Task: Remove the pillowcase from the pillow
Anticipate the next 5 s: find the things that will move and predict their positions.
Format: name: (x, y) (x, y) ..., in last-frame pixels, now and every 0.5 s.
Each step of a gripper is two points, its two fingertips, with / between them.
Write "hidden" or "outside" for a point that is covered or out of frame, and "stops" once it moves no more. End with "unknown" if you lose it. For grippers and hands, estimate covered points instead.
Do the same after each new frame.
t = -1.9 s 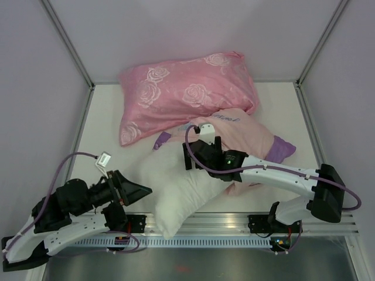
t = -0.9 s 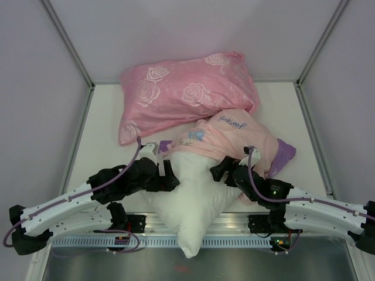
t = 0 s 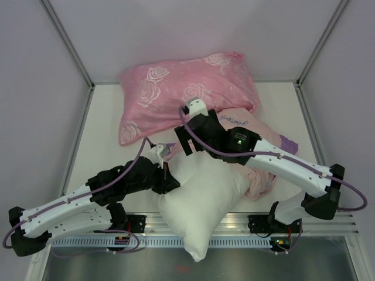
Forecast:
white pillow: (215, 177) (212, 179) (206, 181) (198, 178) (215, 169) (223, 154) (223, 151) (224, 150) (217, 148) (186, 147) (161, 147)
pale pink and purple pillowcase: (241, 149) (241, 152) (254, 165) (262, 170) (281, 170) (283, 172) (283, 177) (284, 177) (276, 173) (245, 168) (224, 158)
robot's left gripper: (179, 184)/(179, 184) (174, 184)/(174, 184) (162, 184)/(162, 184) (142, 177)/(142, 177) (100, 169)/(100, 169) (155, 171)/(164, 172) (154, 186)/(173, 184) (157, 173)/(177, 172) (175, 164)/(175, 164) (137, 158)/(137, 158) (120, 166)/(120, 166)
robot's right gripper: (186, 141)/(207, 130) (194, 149)/(211, 138) (238, 124)/(238, 124) (280, 130)/(280, 130) (292, 131)/(292, 131) (255, 114)/(275, 121) (248, 126)/(268, 128) (247, 139)/(266, 140) (247, 146)/(266, 147) (229, 164)/(247, 164) (198, 155)/(218, 149)

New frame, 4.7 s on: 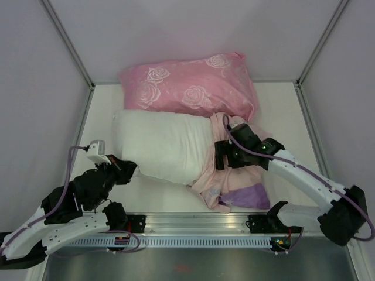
white pillow: (173, 148) (155, 147) (155, 147) (152, 147) (149, 155) (146, 172) (138, 174) (130, 177) (123, 173) (121, 179) (140, 175)
pale pink and purple pillowcase: (233, 167) (219, 154) (217, 153) (214, 151) (216, 153) (226, 158) (233, 163) (241, 168) (251, 167) (273, 173) (265, 173)
robot's left gripper: (136, 161)/(136, 161) (118, 167)/(118, 167) (118, 166)/(118, 166) (114, 167)/(114, 167) (108, 167)/(108, 167) (92, 167)/(92, 167) (67, 168)/(67, 168) (53, 169)/(53, 169) (43, 169)/(43, 169) (36, 170)/(36, 170) (62, 167)/(62, 167)
robot's right gripper: (215, 167)/(234, 164) (210, 156)/(231, 151) (229, 180)/(249, 179) (227, 175)/(242, 177) (241, 167)/(241, 167) (294, 120)/(294, 120) (314, 104)/(314, 104) (365, 112)/(365, 112) outside outside (242, 131)/(242, 131)

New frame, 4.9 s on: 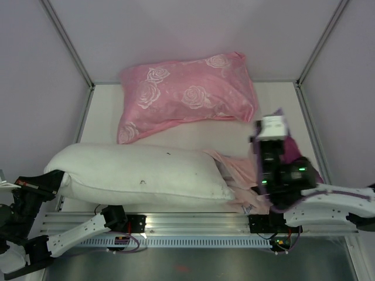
white pillow: (139, 175) (140, 175) (147, 172) (152, 170) (155, 169) (147, 171) (150, 170) (147, 172) (178, 164) (184, 163) (179, 166)
pale pink and purple pillowcase: (267, 173) (254, 173) (254, 169) (256, 169) (258, 169) (249, 167) (244, 159) (273, 129) (273, 102) (278, 96) (280, 95)
robot's left gripper: (62, 168)/(62, 168) (67, 167)/(67, 167) (82, 168)/(82, 168) (86, 169)/(86, 169) (83, 169)/(83, 169) (73, 169)/(73, 169) (77, 169)/(77, 169) (72, 170)/(72, 170) (118, 170)/(118, 170) (119, 170)/(119, 170) (116, 169)/(116, 169)
robot's right gripper: (266, 121)/(266, 121) (207, 150)/(207, 150) (228, 112)/(228, 112) (247, 113)/(250, 113) (237, 147)/(259, 147) (229, 172)/(248, 175) (240, 166)/(240, 166) (289, 113)/(289, 113) (268, 71)/(286, 79) (245, 117)/(264, 121) (223, 167)/(235, 168)

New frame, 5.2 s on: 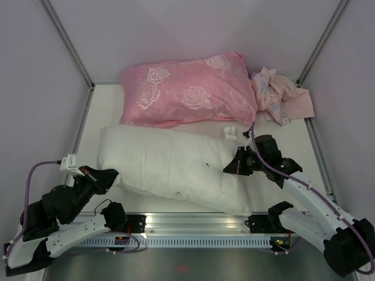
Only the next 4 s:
white pillow: (176, 167) (224, 162) (269, 158) (284, 151) (283, 151) (295, 142) (303, 133) (300, 130) (300, 130)
pale pink and purple pillowcase: (280, 95) (280, 95) (280, 95) (280, 95) (280, 95) (277, 87) (275, 77) stops
robot's left gripper: (118, 169)/(118, 169) (165, 158)/(165, 158) (240, 123)/(240, 123) (247, 109)/(262, 107) (182, 99)/(201, 98) (163, 149)/(179, 150) (156, 156)/(171, 157) (155, 167)/(170, 166) (152, 175)/(164, 173)
robot's right gripper: (224, 171)/(224, 171) (259, 141)/(259, 141) (301, 158)/(301, 158) (283, 159)/(304, 169) (262, 132)/(284, 136) (247, 142)/(265, 150) (247, 116)/(264, 123) (221, 131)/(237, 134) (227, 144)/(245, 147)

